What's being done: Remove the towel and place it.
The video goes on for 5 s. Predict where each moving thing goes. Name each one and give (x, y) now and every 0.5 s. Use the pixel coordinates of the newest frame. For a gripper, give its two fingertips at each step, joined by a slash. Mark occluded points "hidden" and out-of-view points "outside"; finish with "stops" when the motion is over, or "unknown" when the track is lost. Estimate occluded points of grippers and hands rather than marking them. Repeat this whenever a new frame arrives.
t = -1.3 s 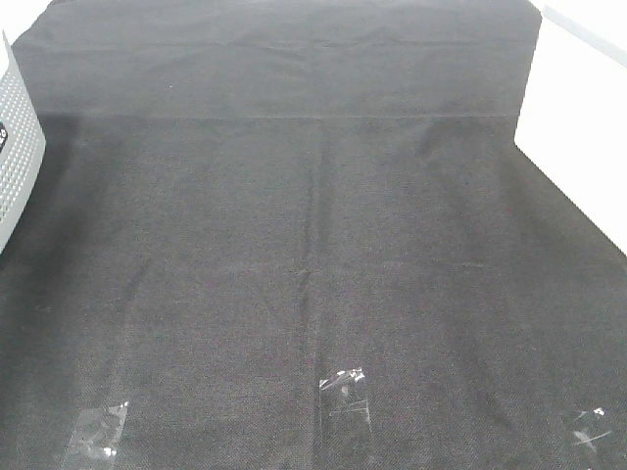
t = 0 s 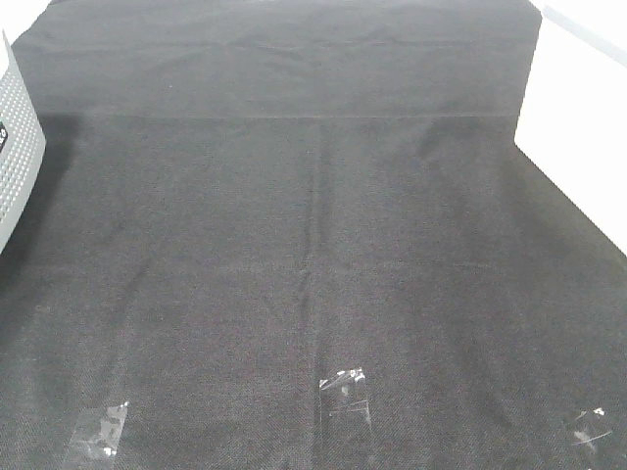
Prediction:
blue towel: hidden hidden hidden hidden hidden (7, 37) (87, 58) (163, 78) (180, 84) (193, 89) (193, 89)
right gripper: outside outside outside outside outside outside outside (454, 126)/(496, 80) (380, 124)/(411, 77) (291, 128)/(323, 82) (278, 143)/(307, 109)

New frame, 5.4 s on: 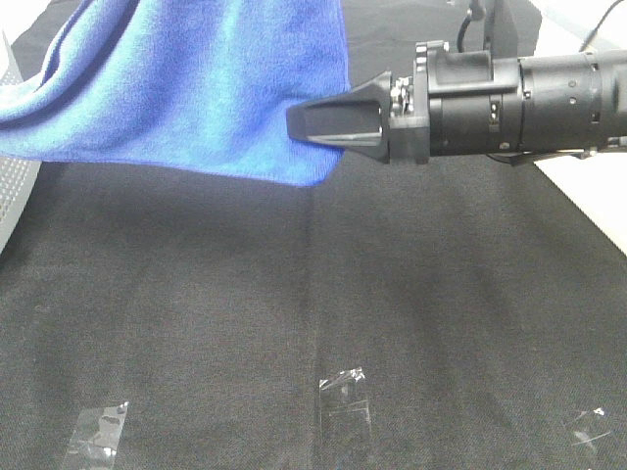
blue towel: (193, 90) (198, 87) (291, 120) (318, 120) (315, 110) (313, 94) (309, 86) (294, 80) (279, 74) (292, 76) (305, 76)
right gripper: (288, 123)/(293, 117) (315, 89)/(320, 84) (427, 29)/(424, 22) outside outside outside outside outside outside outside outside

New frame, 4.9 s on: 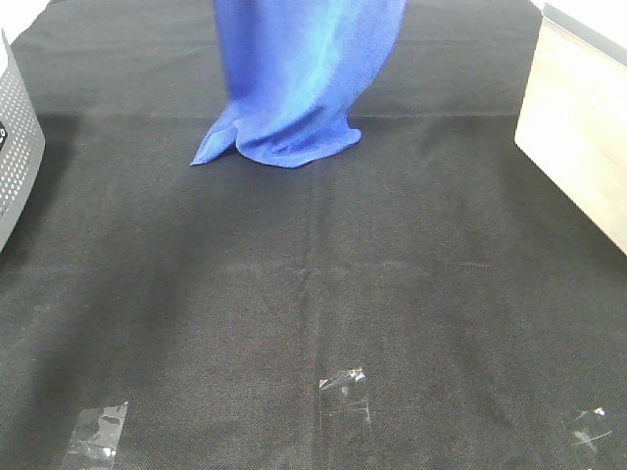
blue towel: (302, 76) (311, 75) (306, 78) (290, 80) (254, 104) (268, 118) (290, 173) (295, 255) (300, 338) stops
right gripper: outside outside outside outside outside outside (541, 132)/(539, 122) (545, 297)/(546, 289) (549, 462)/(553, 456) outside outside

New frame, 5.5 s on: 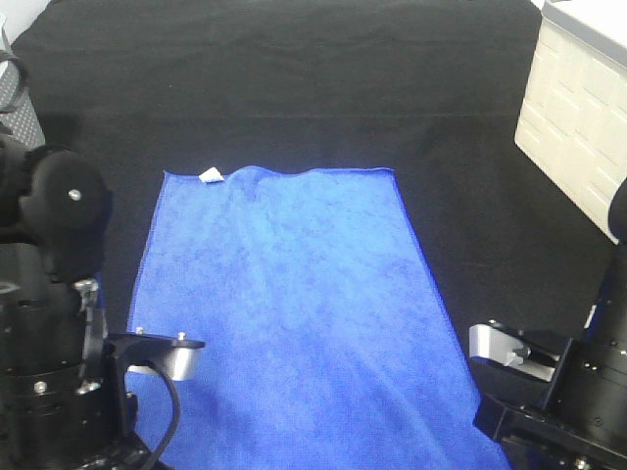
left gripper: outside outside outside outside outside outside outside (114, 188)/(167, 186) (117, 175)/(164, 168) (126, 190)/(168, 181) (137, 195)/(178, 185)
right gripper: outside outside outside outside outside outside outside (444, 131)/(491, 141) (419, 136)/(465, 146) (414, 154)/(459, 162) (410, 157)/(453, 166)

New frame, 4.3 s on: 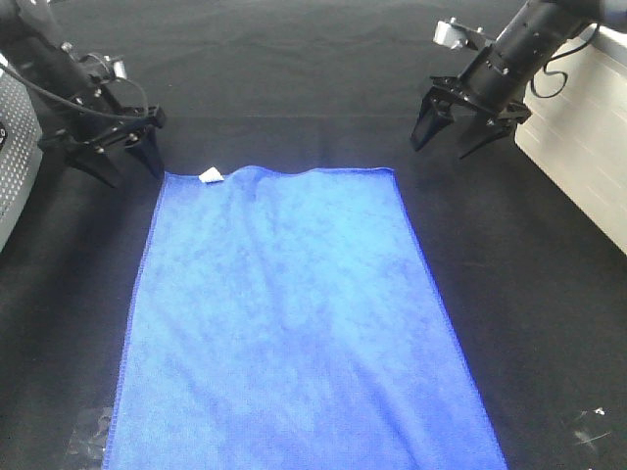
blue towel: (297, 332) (297, 332) (297, 332) (297, 332) (297, 332) (297, 332) (297, 333) (298, 334) (298, 334) (301, 330) (304, 315)
left gripper: (117, 185)/(160, 176) (136, 195)/(177, 185) (137, 195)/(178, 185) (142, 193)/(182, 184) (149, 191)/(190, 185) (167, 189)/(212, 188) (183, 191)/(216, 189) (196, 192)/(212, 191) (205, 194)/(210, 194) (208, 165)/(213, 164) (210, 132)/(214, 131)
right gripper: (415, 149)/(460, 157) (412, 159)/(456, 167) (408, 155)/(450, 164) (405, 164)/(447, 174) (394, 173)/(436, 182) (363, 178)/(405, 184) (357, 182)/(388, 183) (363, 186)/(377, 182) (365, 189)/(370, 187) (375, 184)/(380, 182) (370, 114)/(375, 113)

